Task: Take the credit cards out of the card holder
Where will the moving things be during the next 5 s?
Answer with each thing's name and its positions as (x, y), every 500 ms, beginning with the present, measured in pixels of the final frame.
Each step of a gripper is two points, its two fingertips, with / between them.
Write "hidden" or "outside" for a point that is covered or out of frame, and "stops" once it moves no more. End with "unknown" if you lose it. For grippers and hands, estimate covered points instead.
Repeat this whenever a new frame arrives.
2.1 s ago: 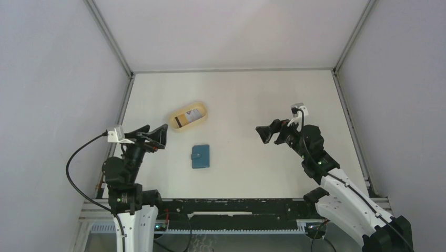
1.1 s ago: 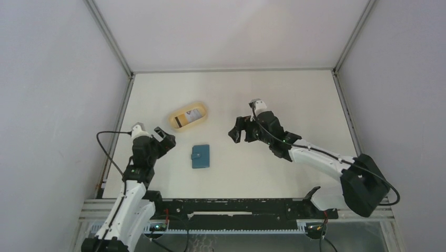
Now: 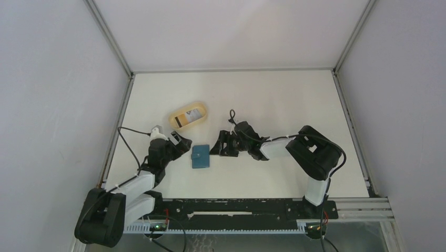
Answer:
blue card holder: (201, 156) (201, 156) (201, 156) (200, 154) (202, 152) (206, 148) (209, 145) stops
robot's left gripper: (177, 149)/(190, 141) (179, 145)/(189, 139) (186, 139)/(194, 135) (190, 138)/(196, 136) (193, 144)/(199, 142) (201, 154)/(207, 153) (206, 157)/(213, 155) (182, 142)/(191, 139) (186, 147)/(194, 143) (191, 148)/(199, 145) (196, 147)/(203, 144)
robot's right gripper: (210, 153)/(219, 154) (204, 169)/(207, 168) (200, 172)/(203, 172) (203, 168)/(206, 168) (211, 158)/(213, 158) (213, 135)/(216, 136) (207, 128)/(215, 127) (207, 141)/(217, 137) (209, 142)/(219, 137) (209, 144)/(216, 139) (210, 141)/(212, 140)

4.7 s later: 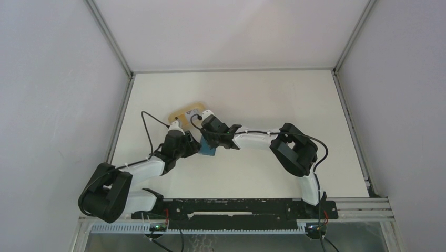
blue card holder: (208, 144) (210, 143) (214, 143) (215, 151) (217, 154) (213, 145) (221, 150) (222, 158) (219, 158) (217, 155) (218, 153)
robot's left gripper: (193, 147)/(200, 145) (198, 147)/(205, 144) (202, 145)/(209, 143) (204, 145)/(211, 143) (206, 147)/(213, 145) (208, 146)/(215, 145) (198, 150)/(207, 147) (199, 154)/(209, 153) (206, 151)/(216, 149) (211, 148)/(221, 146) (211, 149)/(220, 147)
robot's right gripper: (210, 142)/(214, 140) (212, 140)/(212, 140) (214, 141)/(214, 141) (217, 149)/(217, 149) (216, 145)/(216, 145) (213, 139)/(213, 139) (222, 143)/(222, 143) (222, 154)/(222, 154) (216, 154)/(216, 154) (213, 149)/(213, 149) (218, 145)/(218, 145)

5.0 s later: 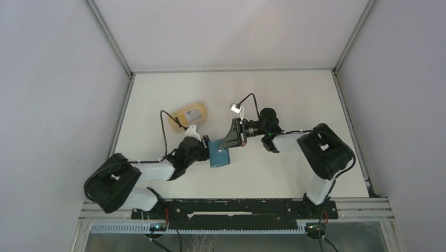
blue card holder: (219, 153) (223, 156) (225, 159) (228, 157) (229, 154) (235, 184) (236, 185) (234, 185) (231, 184) (232, 174) (233, 163)
robot's left gripper: (208, 150)/(218, 148) (197, 149)/(211, 147) (206, 154)/(219, 154) (212, 149)/(225, 149) (220, 146)/(233, 146) (211, 152)/(225, 151) (202, 154)/(216, 153) (212, 170)/(225, 170) (225, 168)/(237, 168) (226, 163)/(238, 163) (214, 159)/(226, 158)
robot's right gripper: (219, 146)/(219, 146) (225, 148)/(225, 148) (224, 153)/(224, 153) (223, 152)/(223, 152) (223, 142)/(223, 142) (228, 132)/(228, 132) (220, 160)/(227, 153) (236, 185)/(246, 181) (235, 185)/(242, 182) (238, 176)/(238, 176) (240, 156)/(240, 156)

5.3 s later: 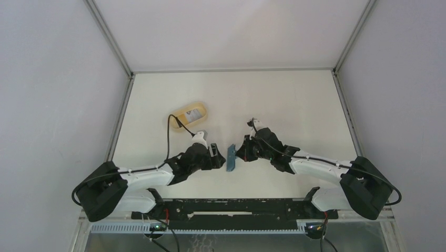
robot's right gripper: (237, 153)/(237, 153) (234, 154)/(234, 154) (229, 153)/(229, 153) (229, 153)/(229, 153) (237, 148)/(237, 148) (250, 143)/(250, 143) (254, 149)/(254, 149) stops

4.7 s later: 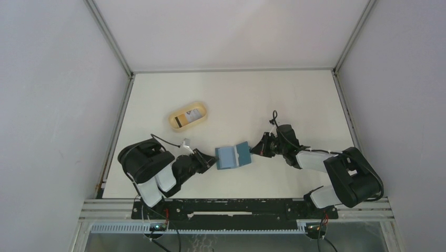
blue card holder: (233, 156) (233, 155) (230, 155) (226, 156) (225, 157) (224, 158) (224, 159) stops
robot's left gripper: (217, 158)/(218, 157) (218, 154)/(218, 154) (215, 152)/(215, 152) (210, 157)/(210, 157) (210, 158)/(210, 158) (209, 160)/(209, 160) (208, 161)/(208, 161) (208, 161)/(208, 161) (208, 161)/(208, 161) (206, 161)/(206, 161) (204, 162)/(204, 162)
robot's right gripper: (251, 151)/(251, 151) (251, 151)/(251, 151) (233, 147)/(248, 141) (215, 153)/(232, 146) (208, 152)/(225, 145) (211, 158)/(227, 150) (214, 158)/(230, 148) (215, 158)/(231, 147) (208, 159)/(223, 148) (201, 149)/(218, 138) (206, 155)/(222, 145)

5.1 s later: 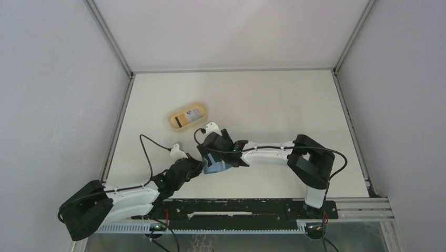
robot's right gripper: (207, 158)/(223, 147) (209, 163)/(225, 152) (219, 161)/(235, 151) (232, 150)/(249, 142) (233, 139)/(251, 131) (206, 156)/(220, 144) (209, 167)/(224, 155) (210, 166)/(225, 154) (221, 164)/(235, 152) (234, 155)/(248, 143) (227, 145)/(243, 134)

